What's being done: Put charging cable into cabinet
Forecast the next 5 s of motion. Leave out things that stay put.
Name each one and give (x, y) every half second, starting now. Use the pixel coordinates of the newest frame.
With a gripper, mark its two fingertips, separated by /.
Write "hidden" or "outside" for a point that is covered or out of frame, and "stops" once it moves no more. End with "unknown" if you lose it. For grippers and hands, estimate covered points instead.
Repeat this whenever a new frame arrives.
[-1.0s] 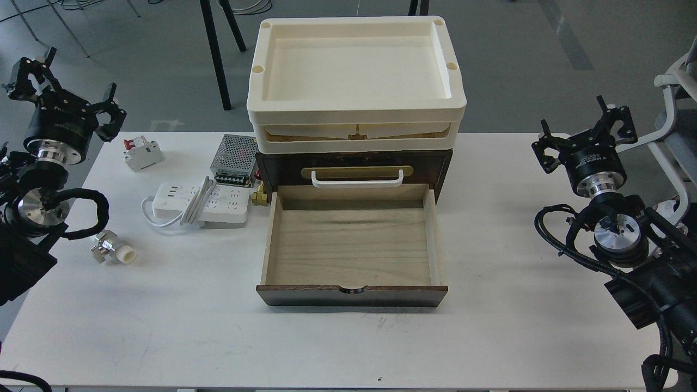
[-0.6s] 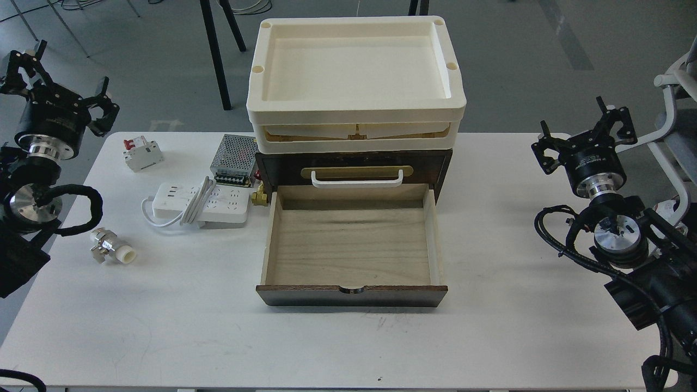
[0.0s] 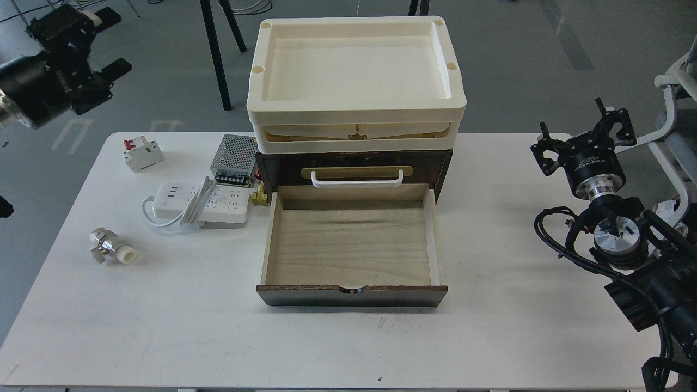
white power strip with cable: (197, 204) (197, 204) (197, 204) (196, 204) (189, 204) (118, 134) (60, 30) hidden (374, 259) (365, 256) (350, 249)
robot's left gripper: (118, 21)/(128, 66) (201, 140)/(169, 138) (215, 186)/(184, 174) (212, 191)/(195, 185) (200, 195)/(198, 194) (112, 147)/(109, 147) outside outside (380, 237)/(378, 234) (364, 225)/(361, 223) (345, 218)/(333, 212)

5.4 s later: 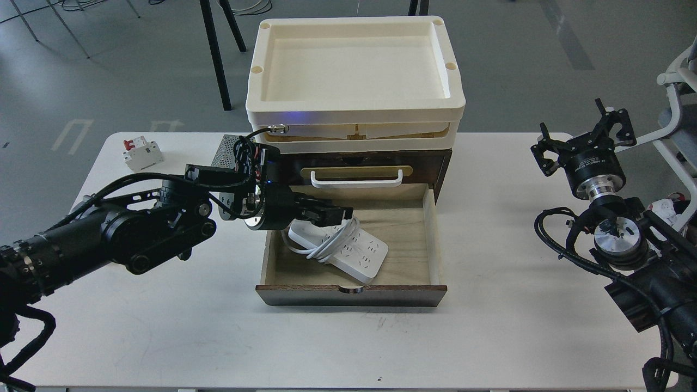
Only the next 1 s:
robot's left gripper: (351, 213)/(322, 203) (361, 31)/(359, 65) outside

